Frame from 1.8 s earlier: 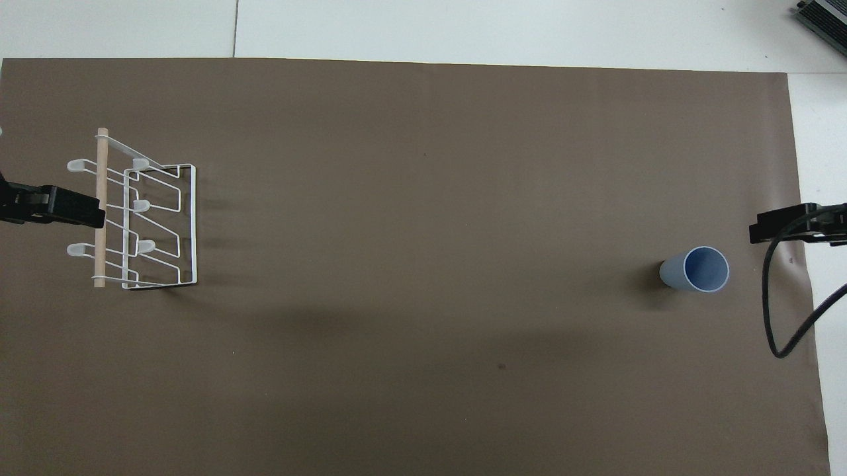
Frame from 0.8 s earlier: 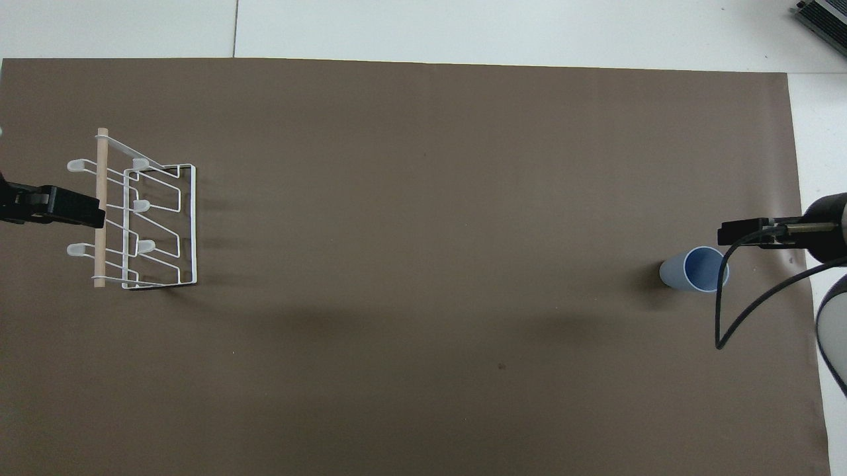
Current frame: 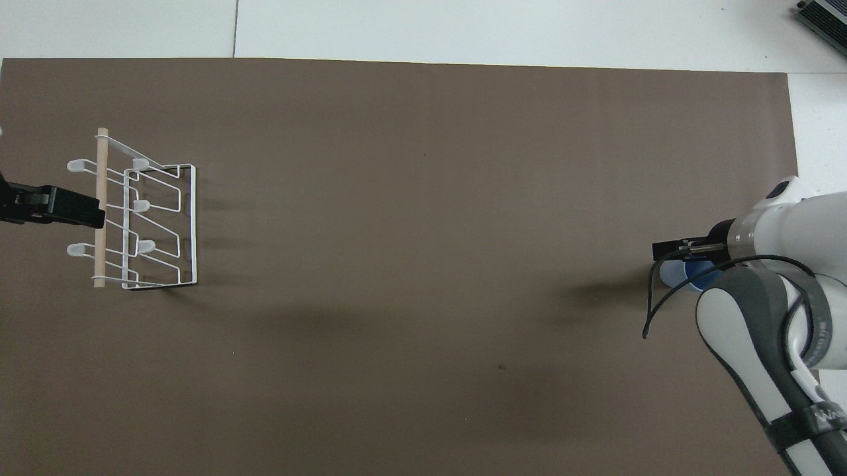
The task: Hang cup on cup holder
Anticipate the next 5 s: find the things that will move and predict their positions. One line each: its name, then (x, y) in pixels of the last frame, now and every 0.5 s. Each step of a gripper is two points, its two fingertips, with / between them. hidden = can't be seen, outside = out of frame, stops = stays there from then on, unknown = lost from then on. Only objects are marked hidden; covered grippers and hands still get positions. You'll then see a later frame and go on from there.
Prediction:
blue plastic cup: (695, 270) (695, 270) (695, 270) (689, 259) (633, 219) (505, 219) (364, 230) (306, 237) (253, 254) (234, 262) (237, 264)
robot's left gripper: (95, 218)/(19, 214) (95, 218)/(19, 214) (95, 218)/(19, 214) (95, 218)/(19, 214) (95, 218)/(19, 214) (90, 218)/(14, 215) (130, 211)/(63, 230) (167, 181)/(132, 244) (146, 161)/(140, 241) (164, 197)/(147, 277) (184, 211)/(166, 292)
robot's right gripper: (712, 248)/(659, 251) (698, 262)/(648, 266) (688, 275)/(649, 278) (674, 262)/(671, 263) (651, 208)/(648, 208) (495, 219)/(493, 219) (367, 224)/(365, 224) (267, 243)/(265, 242) (241, 257)/(239, 257) stops

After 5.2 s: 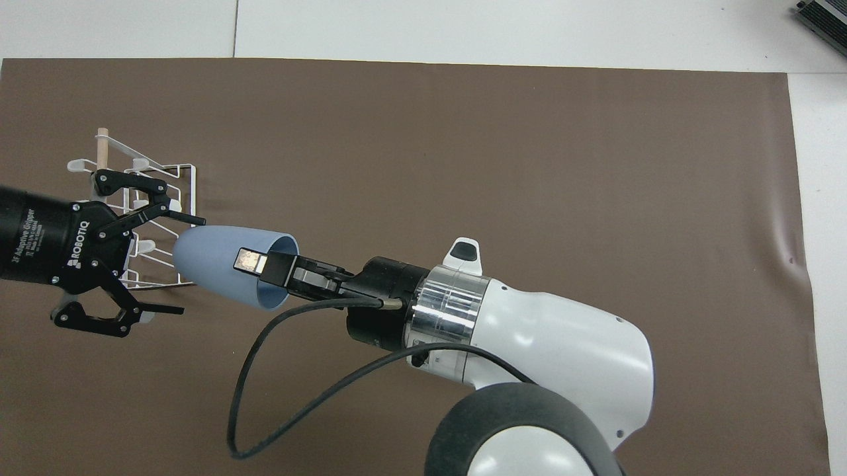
blue plastic cup: (237, 264) (238, 267) (237, 272) (236, 276) (225, 279) (204, 283) (179, 281) (147, 237) (95, 176) (105, 156) (118, 157)
robot's left gripper: (199, 223)/(180, 304) (212, 226)/(193, 309) (231, 233)/(214, 314) (226, 239)/(215, 301) (226, 241)/(215, 304) (203, 243)/(193, 304) (154, 234)/(139, 290) (137, 198)/(110, 250) (87, 138)/(45, 179) (104, 127)/(63, 160) (114, 130)/(75, 160)
robot's right gripper: (246, 262)/(244, 261) (247, 264)/(245, 263) (246, 269)/(244, 268) (245, 273)/(243, 272) (249, 273)/(243, 270) (284, 271)/(241, 254) (324, 254)/(266, 256) (418, 204)/(360, 231) (525, 175)/(472, 206) (665, 172)/(602, 190) (741, 196)/(670, 203)

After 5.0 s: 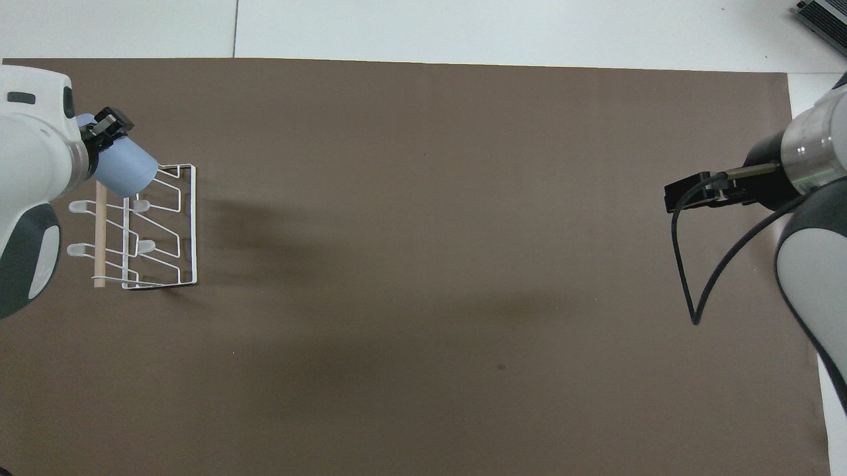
blue plastic cup: (118, 157) (123, 160) (119, 156) (115, 147) (130, 153) (156, 169) (165, 175) stops
robot's left gripper: (114, 130)/(75, 160) (120, 132)/(81, 162) (114, 127)/(77, 157) (110, 117)/(72, 148) (129, 128)/(95, 159) (146, 136)/(103, 173) (134, 115)/(92, 157) (101, 105)/(48, 154) (102, 144)/(36, 182) (84, 191)/(4, 205) (78, 221)/outside
robot's right gripper: (741, 196)/(670, 203) (839, 203)/(764, 201) (819, 218)/(751, 216) (808, 221)/(739, 221) (806, 224)/(737, 224) (817, 228)/(749, 226) stops

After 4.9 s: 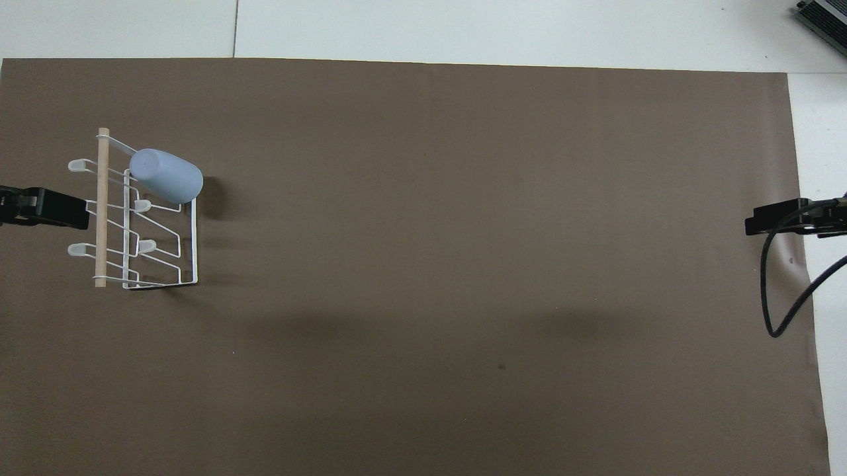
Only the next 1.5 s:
robot's left gripper: (78, 218)/outside (84, 223)/(4, 221) (94, 219)/(16, 224) (95, 229)/(18, 233)

